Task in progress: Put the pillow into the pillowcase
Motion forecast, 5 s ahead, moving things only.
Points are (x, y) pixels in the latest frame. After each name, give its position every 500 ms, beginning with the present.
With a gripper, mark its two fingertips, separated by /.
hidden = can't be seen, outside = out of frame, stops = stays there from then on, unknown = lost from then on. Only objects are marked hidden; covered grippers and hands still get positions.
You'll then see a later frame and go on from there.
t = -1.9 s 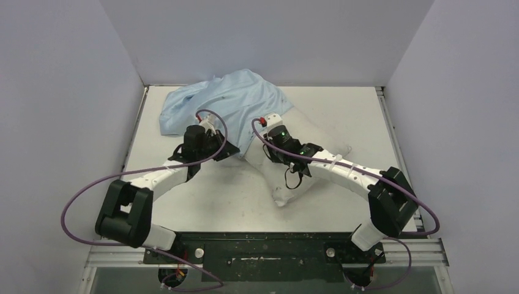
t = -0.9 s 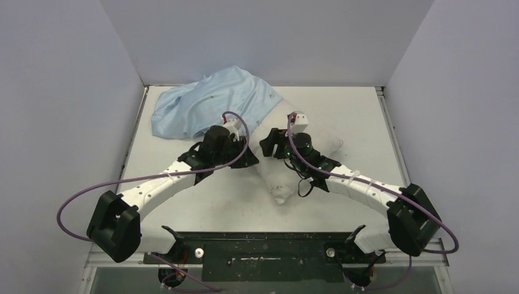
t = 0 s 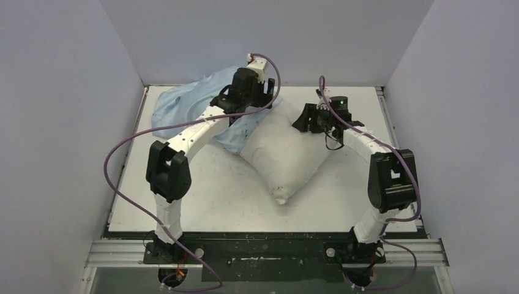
white pillow: (277, 142) (268, 146) (264, 146) (267, 144) (267, 144) (267, 144) (271, 141) (269, 136) (268, 135) (268, 133) (259, 138)
light blue pillowcase: (217, 108) (213, 106) (218, 103) (232, 100) (233, 103) (233, 100) (231, 100) (233, 100) (231, 100) (229, 103) (210, 104)
robot's left gripper: (254, 94)/(272, 98) (263, 102)/(270, 104) (282, 105)/(283, 105) (288, 127)/(290, 127) (236, 106)/(248, 104) (207, 139)/(217, 129) (213, 151)/(219, 141) (229, 150)/(234, 141) (232, 140)/(232, 140) (238, 152)/(239, 152) (243, 136)/(244, 135)
robot's right gripper: (293, 126)/(303, 126) (291, 129)/(292, 128) (289, 128)/(290, 128) (293, 126)/(295, 127) (291, 120)/(308, 122) (244, 148)/(269, 135) (250, 159)/(260, 150) (258, 146)/(261, 144) (256, 145)/(258, 144) (259, 138)/(262, 137) (259, 128)/(262, 128)

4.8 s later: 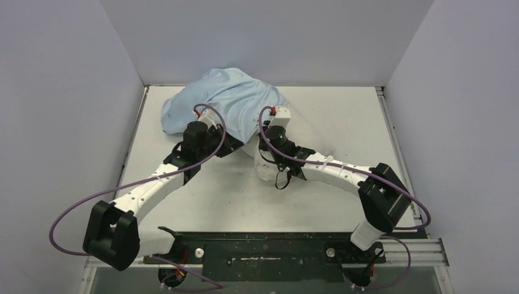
white pillow: (268, 133) (239, 149) (249, 148) (265, 138) (273, 135) (278, 134) (273, 136) (262, 139) (252, 145) (248, 148) (247, 149)
light blue pillowcase: (225, 104) (177, 106) (193, 103) (230, 99) (239, 97) (239, 94) (238, 96) (233, 99) (224, 108) (211, 123) (209, 119)
robot's left gripper: (243, 144)/(244, 143) (257, 132)/(258, 131) (277, 133)/(278, 132) (267, 89)/(276, 89) (239, 99)/(254, 101) (236, 110)/(253, 115) (239, 113)/(253, 118) (268, 114)/(269, 114) (288, 142)/(289, 142) (241, 142)/(255, 145) (233, 169)/(242, 171)
robot's right gripper: (261, 133)/(263, 133) (258, 126)/(260, 126) (282, 125)/(283, 126) (308, 111)/(316, 125) (334, 116)/(347, 134) (350, 121)/(365, 141) (329, 132)/(345, 147) (302, 143)/(310, 148) (291, 155)/(297, 160) (293, 149)/(298, 155) (291, 146)/(297, 154)

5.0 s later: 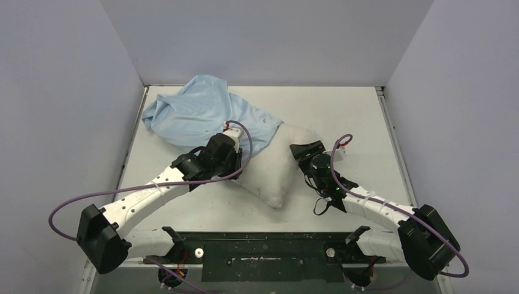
white pillow: (247, 149) (247, 149) (248, 149) (255, 147) (263, 144) (262, 144) (258, 149) stops
light blue pillowcase: (209, 119) (209, 119) (212, 118) (225, 114) (235, 114) (230, 119) (220, 126) (218, 129) stops
robot's left gripper: (236, 170)/(241, 171) (236, 167)/(244, 170) (218, 164)/(233, 167) (248, 147)/(249, 147) (246, 153)/(247, 153) (255, 171)/(256, 171) (249, 180)/(258, 182) (252, 135)/(268, 140) (263, 131)/(281, 139) (287, 129)/(289, 129) (284, 122)/(294, 126)
robot's right gripper: (291, 146)/(297, 154) (290, 145)/(298, 158) (285, 155)/(297, 167) (295, 165)/(296, 166) (302, 161)/(303, 163) (305, 159)/(305, 161) (300, 157)/(303, 163) (295, 163)/(305, 174) (290, 168)/(303, 180) (294, 168)/(303, 177) (288, 162)/(296, 171)

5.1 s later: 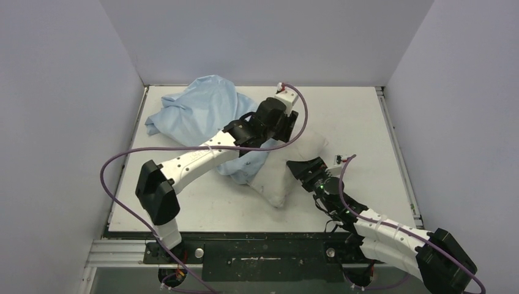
white pillow: (255, 148) (254, 148) (253, 144) (252, 137) (248, 127) (247, 127) (247, 127) (247, 127) (247, 127) (243, 126) (226, 133)
light blue pillowcase: (217, 128) (217, 128) (218, 124) (221, 118) (221, 113) (221, 113) (221, 113) (221, 113) (221, 113) (219, 117) (201, 132)
robot's left gripper: (277, 124)/(290, 130) (276, 130)/(278, 131) (293, 135)/(294, 136) (298, 148)/(299, 148) (260, 137)/(274, 140) (226, 180)/(242, 179) (228, 164)/(242, 161) (235, 166)/(247, 163) (247, 166)/(248, 165) (255, 179)/(256, 179) (262, 187)/(266, 187)
robot's right gripper: (288, 162)/(296, 171) (288, 163)/(296, 172) (280, 156)/(286, 163) (279, 150)/(283, 155) (284, 139)/(294, 149) (282, 158)/(298, 164) (279, 163)/(295, 169) (274, 167)/(290, 174) (270, 166)/(277, 171) (269, 158)/(274, 163) (268, 156)/(278, 164)

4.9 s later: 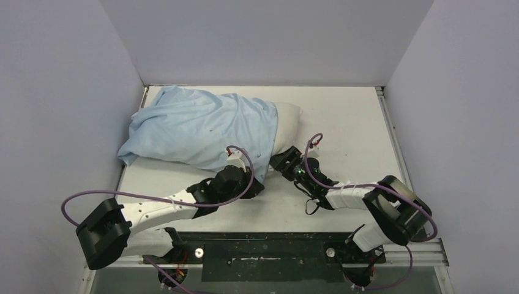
white pillow: (227, 132) (221, 134) (222, 133) (224, 127) (243, 114) (245, 114) (249, 107) (262, 84) (262, 70) (282, 69) (296, 74)
light blue pillowcase: (201, 132) (197, 132) (197, 131) (196, 126) (204, 120) (205, 121) (217, 114) (254, 93) (263, 82) (287, 87) (300, 93)
robot's left gripper: (262, 187)/(264, 187) (266, 144)/(287, 147) (264, 130)/(284, 137) (270, 116)/(273, 116) (272, 88)/(275, 88) (273, 91)/(276, 92) (265, 89)/(268, 90) (250, 73)/(253, 73) (236, 64)/(239, 64) (257, 58)/(260, 58) (273, 63)/(285, 66)
robot's right gripper: (267, 157)/(276, 164) (307, 140)/(322, 152) (313, 149)/(328, 161) (304, 150)/(316, 160) (290, 144)/(295, 153) (286, 128)/(291, 137) (285, 113)/(286, 113) (302, 57)/(303, 58) (290, 31)/(291, 32) (293, 6)/(294, 6) (328, 3)/(329, 4)

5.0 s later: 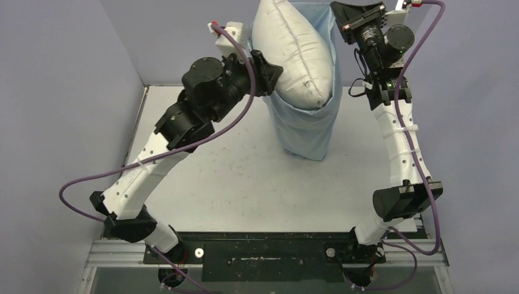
white pillow: (298, 75) (286, 83) (285, 82) (282, 81) (275, 71) (234, 78) (307, 64) (314, 109) (274, 148) stops
light blue pillowcase: (301, 93) (295, 97) (295, 96) (293, 96) (275, 86) (230, 89) (314, 75) (319, 108) (285, 146) stops
robot's left gripper: (267, 64)/(280, 66) (201, 75)/(218, 71) (238, 82)/(247, 78) (243, 72)/(246, 70) outside outside outside (233, 120)/(233, 120) (197, 154)/(197, 153) (178, 143)/(189, 132) (210, 163)/(222, 154)
robot's right gripper: (332, 4)/(332, 5) (338, 17)/(338, 18) (338, 20)/(338, 21) (329, 20)/(329, 21) (288, 4)/(288, 4) outside outside (290, 58)/(291, 59) (228, 105)/(229, 106) (232, 112)/(244, 116) (308, 124)/(322, 139)

